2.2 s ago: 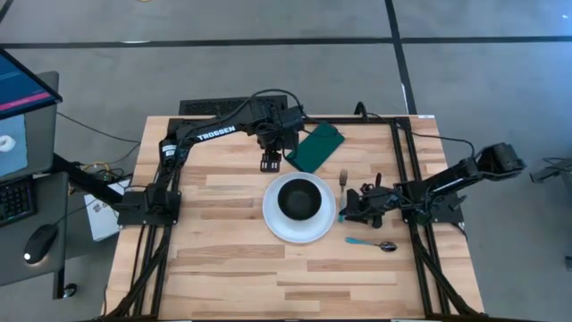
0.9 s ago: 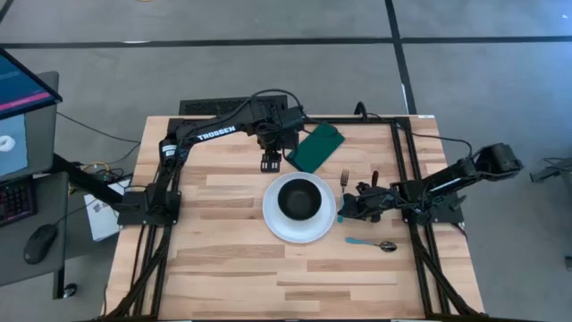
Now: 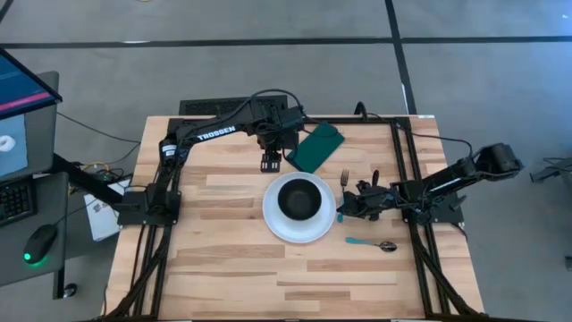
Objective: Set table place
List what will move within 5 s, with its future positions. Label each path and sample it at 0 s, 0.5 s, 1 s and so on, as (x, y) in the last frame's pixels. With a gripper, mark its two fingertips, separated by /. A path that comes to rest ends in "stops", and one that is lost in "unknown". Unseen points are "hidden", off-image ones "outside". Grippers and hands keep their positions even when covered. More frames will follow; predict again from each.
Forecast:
robot's right gripper: (336, 211)/(341, 213) (336, 211)/(341, 213) (337, 211)/(342, 213) (336, 211)/(341, 212) (335, 203)/(340, 205) (336, 194)/(341, 195) (337, 200)/(343, 200) (334, 200)/(340, 200) (335, 206)/(340, 206) (339, 212)/(344, 210) (340, 202)/(344, 201)

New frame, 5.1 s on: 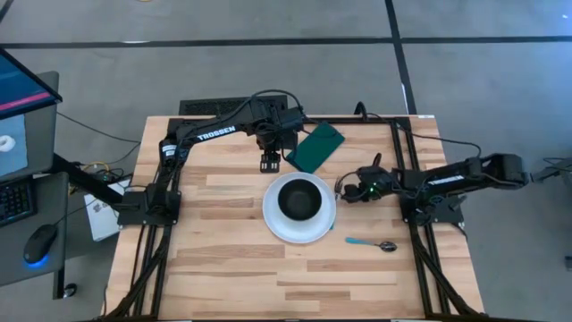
robot's right gripper: (341, 198)/(345, 197) (345, 184)/(350, 183) (343, 179)/(347, 179) (340, 182)/(343, 181) (339, 183)/(340, 182) (339, 184)/(339, 184) (341, 185)/(343, 184) (341, 186)/(343, 184) (338, 187)/(343, 184) (342, 189)/(347, 185) (372, 204)/(379, 201)

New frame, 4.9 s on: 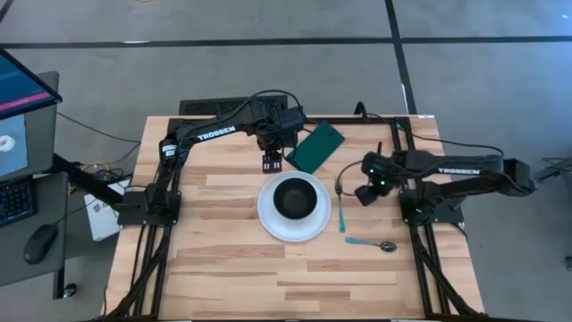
spoon with teal handle: (372, 243) (372, 243) (372, 243) (372, 243) (370, 243) (369, 243) (370, 234) (358, 205) (334, 184) (304, 186) (286, 197)
robot's right gripper: (363, 200)/(370, 196) (387, 229)/(396, 227) (388, 238)/(397, 238) (391, 242)/(400, 240) (387, 246)/(396, 244) (388, 247)/(393, 246) (388, 246)/(388, 246) (381, 217)/(381, 217) (352, 190)/(352, 190) (319, 188)/(319, 188) (301, 197)/(301, 197)

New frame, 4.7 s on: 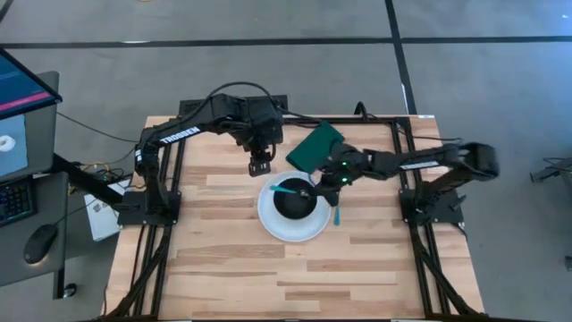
spoon with teal handle: (293, 191) (282, 201) (285, 198) (288, 196) stops
robot's left gripper: (267, 148)/(269, 160) (267, 148)/(268, 160) (267, 148)/(268, 160) (267, 148)/(268, 160) (276, 131)/(277, 145) (251, 144)/(253, 157) (227, 160)/(230, 171) (223, 168)/(226, 178) stops
robot's right gripper: (310, 194)/(310, 194) (299, 199)/(299, 198) (302, 198)/(302, 197) (302, 193)/(302, 192) (324, 161)/(325, 160) (351, 164)/(351, 162) (348, 167)/(348, 166) (348, 170)/(348, 169) (350, 170)/(350, 168) (359, 165)/(359, 164) (359, 168)/(359, 167)

